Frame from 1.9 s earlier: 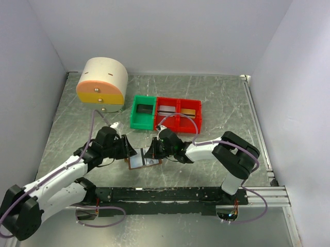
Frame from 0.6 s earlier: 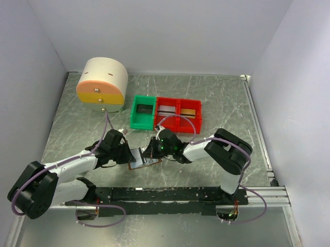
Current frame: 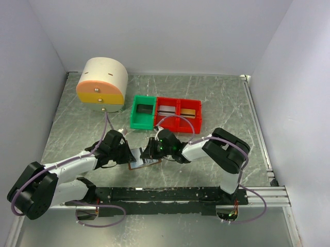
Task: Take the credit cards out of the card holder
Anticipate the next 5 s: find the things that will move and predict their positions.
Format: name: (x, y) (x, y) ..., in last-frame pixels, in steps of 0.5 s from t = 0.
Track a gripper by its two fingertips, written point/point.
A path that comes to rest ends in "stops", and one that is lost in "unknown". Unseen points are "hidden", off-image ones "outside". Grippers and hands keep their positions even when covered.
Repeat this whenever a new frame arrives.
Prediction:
silver card with black stripe: (145, 155) (144, 155) (146, 153) (148, 152) (151, 146) (155, 137) (159, 128) (166, 112) hidden hidden hidden
robot's left gripper: (135, 160)/(135, 160) (134, 160)/(135, 160) (134, 160)/(134, 160) (131, 161)/(132, 161) (128, 155)/(134, 155) (119, 134)/(135, 134) (99, 126)/(117, 124) (91, 125)/(110, 122) (91, 125)/(110, 122) (91, 125)/(110, 122) (88, 125)/(107, 122)
robot's right gripper: (140, 156)/(142, 157) (141, 155)/(141, 155) (140, 156)/(141, 156) (144, 153)/(144, 153) (151, 151)/(151, 151) (153, 148)/(153, 148) (161, 133)/(162, 132) (176, 107)/(176, 107) (165, 110)/(165, 110) (166, 113)/(167, 113) (167, 109)/(167, 108)

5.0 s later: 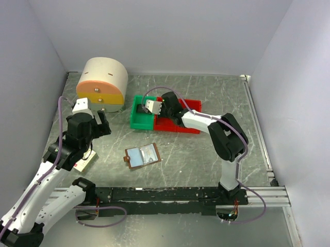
robot's left gripper: (88, 125)/(107, 122) (88, 126)/(107, 122) (89, 126)/(108, 122) (90, 126)/(109, 123) (90, 126)/(109, 123) (91, 127)/(110, 124) (91, 127)/(110, 124) (91, 127)/(110, 124) (95, 127)/(114, 126) (116, 134)/(132, 134) (136, 150)/(146, 149)
robot's right gripper: (167, 109)/(167, 108) (167, 108)/(167, 106) (167, 110)/(168, 107) (167, 110)/(168, 104) (166, 110)/(169, 103) (160, 111)/(162, 110) (161, 116)/(163, 116) (162, 115)/(164, 115) (162, 112)/(169, 112) (153, 149)/(159, 148) (153, 153)/(156, 152)

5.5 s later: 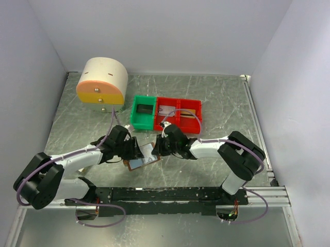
silver credit card: (148, 154) (147, 154) (146, 155) (145, 156) (145, 156) (144, 156) (144, 156) (144, 156) (144, 156) (141, 157) (140, 158)
robot's left gripper: (138, 158)/(144, 157) (141, 158)/(143, 157) (140, 158)/(140, 158) (140, 159)/(140, 159) (138, 158)/(139, 158) (138, 157)/(140, 157) (136, 159)/(140, 158) (139, 158)/(139, 158) (139, 159)/(139, 159) (135, 160)/(135, 160) (134, 161)/(134, 161)

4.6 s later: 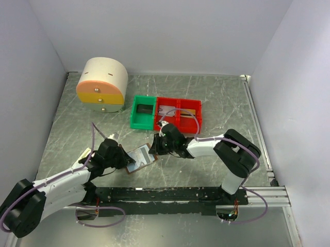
robot's left gripper: (134, 161)/(134, 161) (134, 161)/(134, 161) (134, 160)/(137, 159) (136, 160)/(139, 158) (136, 160)/(136, 160) (136, 159)/(136, 159) (135, 161)/(137, 159) (137, 160)/(140, 158) (139, 160)/(140, 160) (142, 153)/(142, 153) (139, 156)/(139, 156)
robot's right gripper: (149, 152)/(151, 152) (144, 154)/(145, 154) (142, 154)/(144, 154) (143, 155)/(144, 154) (143, 154)/(145, 154) (142, 155)/(144, 154) (142, 155)/(144, 154) (143, 154)/(144, 154) (142, 153)/(144, 153) (153, 151)/(155, 151) (151, 148)/(153, 147)

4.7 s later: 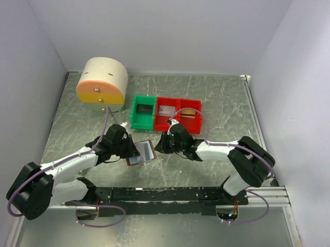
silver credit card: (138, 153) (135, 152) (133, 151) (130, 143) (139, 138) (150, 141) (155, 142) (157, 141) (162, 130) hidden hidden
robot's left gripper: (140, 154)/(140, 154) (138, 156)/(138, 156) (135, 155)/(135, 155) (130, 146)/(130, 146) (137, 138)/(137, 138) (150, 146)/(150, 146) (151, 149)/(151, 149) (142, 139)/(150, 146) (108, 125)/(126, 128) (91, 127)/(110, 124) (88, 128)/(107, 125)
robot's right gripper: (155, 148)/(157, 148) (143, 151)/(145, 151) (142, 152)/(144, 152) (148, 148)/(154, 147) (167, 138)/(174, 135) (157, 149)/(159, 144) (154, 145)/(154, 144) (156, 143)/(156, 142) (164, 131)/(165, 131) (168, 122)/(168, 122) (162, 112)/(162, 112)

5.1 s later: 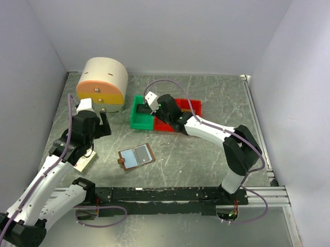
robot's left gripper: (88, 128)/(107, 124) (89, 128)/(107, 125) (89, 128)/(108, 125) (90, 128)/(108, 125) (90, 128)/(109, 126) (94, 130)/(113, 128) (109, 151)/(124, 147) (118, 160)/(126, 156) (124, 159)/(127, 158) stops
robot's right gripper: (162, 112)/(162, 112) (167, 110)/(167, 110) (166, 109)/(166, 109) (165, 112)/(167, 108) (161, 110)/(165, 104) (150, 125)/(158, 123) (141, 148)/(148, 147) (143, 150)/(149, 149) (145, 151)/(150, 151) stops

